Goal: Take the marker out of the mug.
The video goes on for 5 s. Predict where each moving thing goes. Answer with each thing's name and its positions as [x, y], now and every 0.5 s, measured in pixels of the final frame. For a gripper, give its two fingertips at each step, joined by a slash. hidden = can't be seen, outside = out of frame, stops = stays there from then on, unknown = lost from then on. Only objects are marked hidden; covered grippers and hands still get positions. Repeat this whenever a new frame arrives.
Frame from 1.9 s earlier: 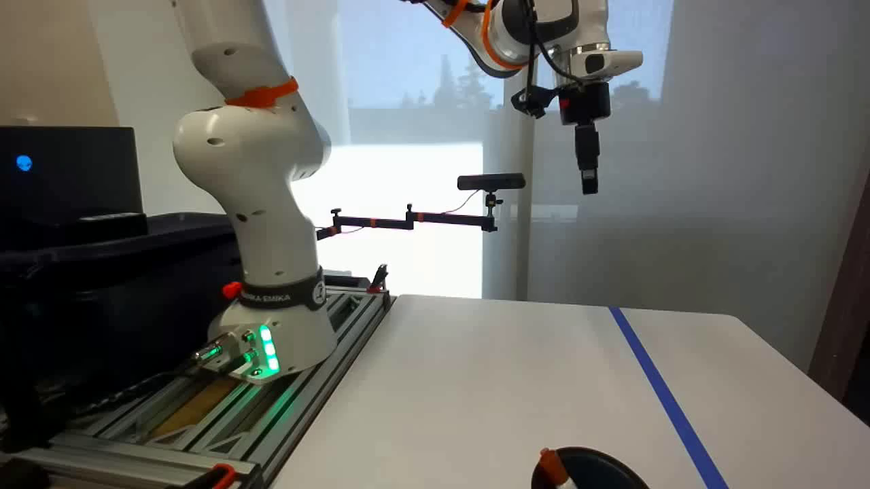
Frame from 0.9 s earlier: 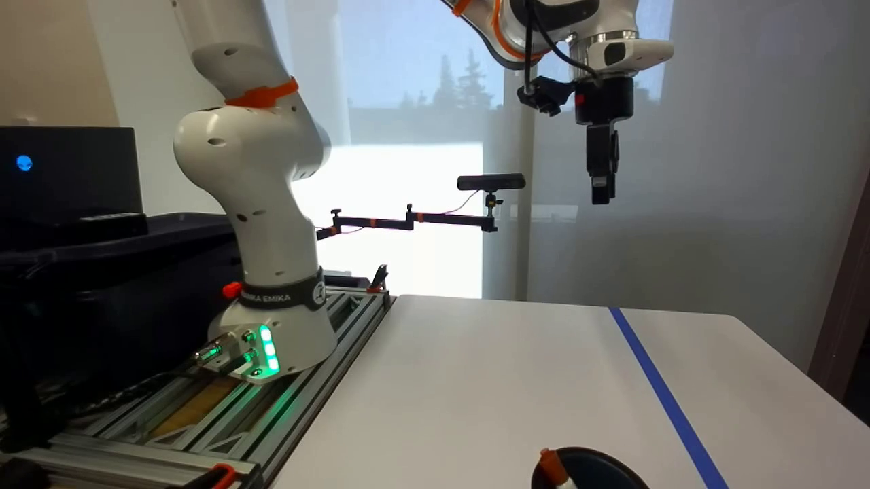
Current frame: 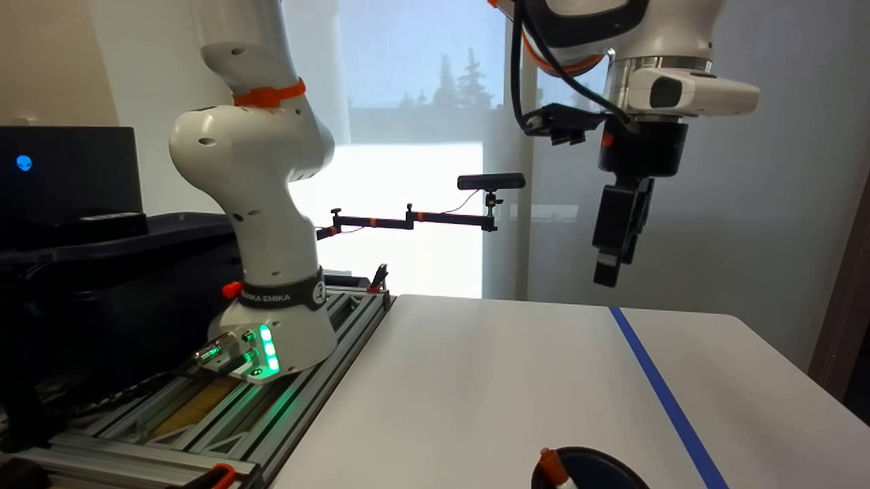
gripper: [605, 284]/[621, 264] [642, 368]/[656, 334] [630, 358]/[657, 345] [632, 355]/[661, 344] [623, 363]/[656, 353] [595, 411]/[639, 387] [595, 447]/[631, 409] outside/[627, 442] outside/[607, 466] outside/[596, 471] outside/[580, 459]

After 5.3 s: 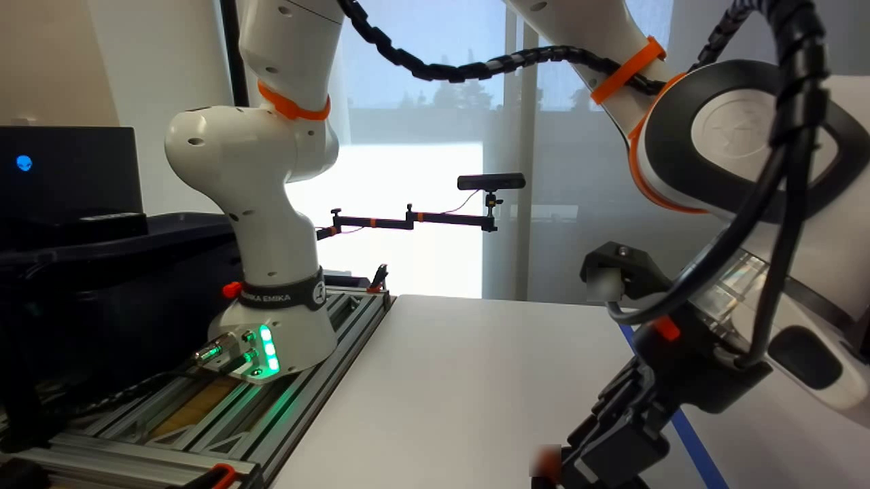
orange Expo marker: [559, 474] [559, 474] [558, 474] [556, 471] [554, 468] [569, 444] [567, 387] [549, 367] [535, 385] [528, 411] [528, 433]
gripper: [563, 488]/[574, 453] outside/[567, 462] outside/[565, 470] outside/[557, 476] outside/[549, 484] [543, 448]/[548, 437] [537, 370]/[542, 363] [522, 356]/[526, 349] [512, 384]/[515, 375] [503, 411]/[505, 401] [508, 440]/[509, 428]

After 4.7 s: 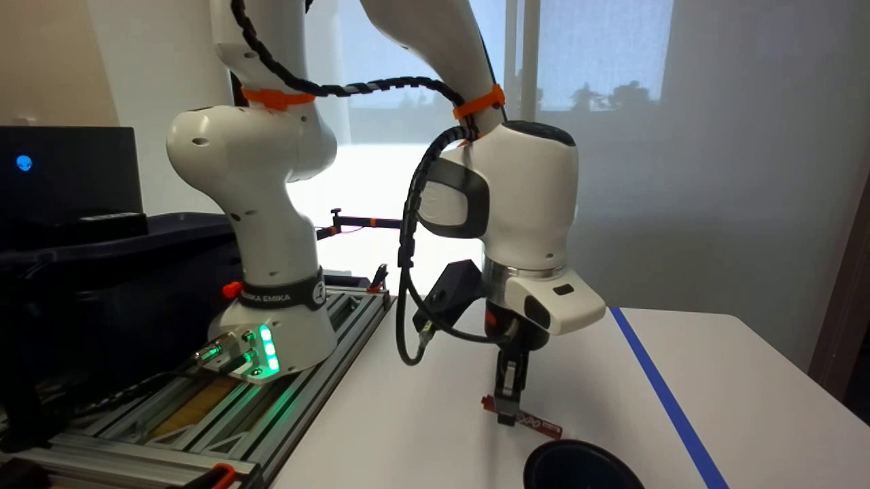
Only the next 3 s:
orange Expo marker: [527, 420] [529, 440] [527, 450] stops
gripper: [506, 421]/[507, 410] [508, 446]/[508, 434] [503, 472]/[503, 443] [502, 472]/[503, 423] [489, 406]/[498, 378] [476, 337]/[493, 320] [477, 330]/[496, 315]

